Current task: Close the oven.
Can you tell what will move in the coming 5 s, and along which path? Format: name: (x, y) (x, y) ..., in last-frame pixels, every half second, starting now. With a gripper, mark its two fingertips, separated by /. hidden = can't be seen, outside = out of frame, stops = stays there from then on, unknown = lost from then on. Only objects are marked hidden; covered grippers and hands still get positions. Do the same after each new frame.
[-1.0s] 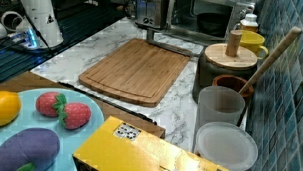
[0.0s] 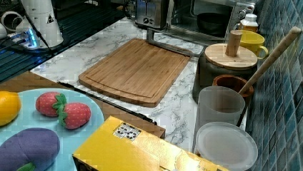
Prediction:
glass toaster oven door: (184, 39) (184, 39) (184, 39) (184, 39) (184, 39) (184, 39) (184, 39) (184, 38) (185, 35) (189, 29) (191, 26)
robot gripper: outside outside outside (171, 37)/(176, 38) (166, 44)/(171, 45) (168, 44)/(172, 46) (169, 45)/(174, 46) (171, 44)/(176, 45) (173, 38)/(178, 39) (177, 30)/(181, 31) (179, 23)/(184, 24)

